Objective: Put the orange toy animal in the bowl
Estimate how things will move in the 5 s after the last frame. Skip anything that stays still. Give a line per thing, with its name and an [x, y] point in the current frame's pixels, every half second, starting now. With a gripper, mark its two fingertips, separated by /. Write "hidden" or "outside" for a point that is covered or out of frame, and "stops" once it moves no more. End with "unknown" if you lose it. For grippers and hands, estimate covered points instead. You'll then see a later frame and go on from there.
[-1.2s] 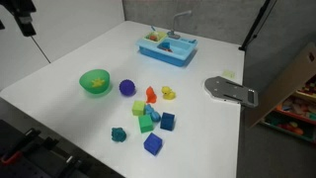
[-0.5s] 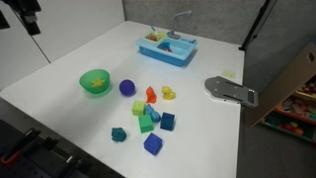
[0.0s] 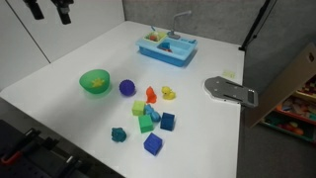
orange toy animal: [151, 95] [151, 95] [151, 95] [151, 95] [151, 95] [151, 95] [151, 95] [151, 95] [151, 95] [151, 94] [149, 88]
gripper: [67, 25]/[42, 21] [106, 19]/[85, 16] [137, 36]/[119, 31] [151, 65]/[135, 58] [152, 81]/[137, 73] [153, 82]/[138, 74] [158, 87]/[143, 81] [159, 91]/[144, 85] [158, 93]/[144, 87] [154, 94]/[148, 92] [152, 86]/[147, 84]

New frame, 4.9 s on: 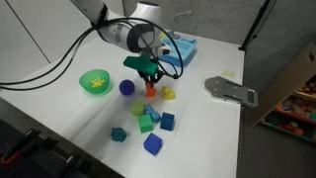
orange toy animal: [151, 90] [140, 78] [121, 71] [112, 69] [105, 69] [97, 72] [100, 78] [103, 81] [100, 82] stops
gripper: [152, 88]/[148, 86] [142, 74]/[138, 73] [123, 66]/[119, 65] [116, 66]/[112, 65] [105, 64]/[102, 63] [97, 68]/[95, 68] [101, 74]/[98, 74] [103, 72]/[91, 72] [97, 61]/[79, 62] [92, 45]/[73, 44] [88, 28]/[69, 26]

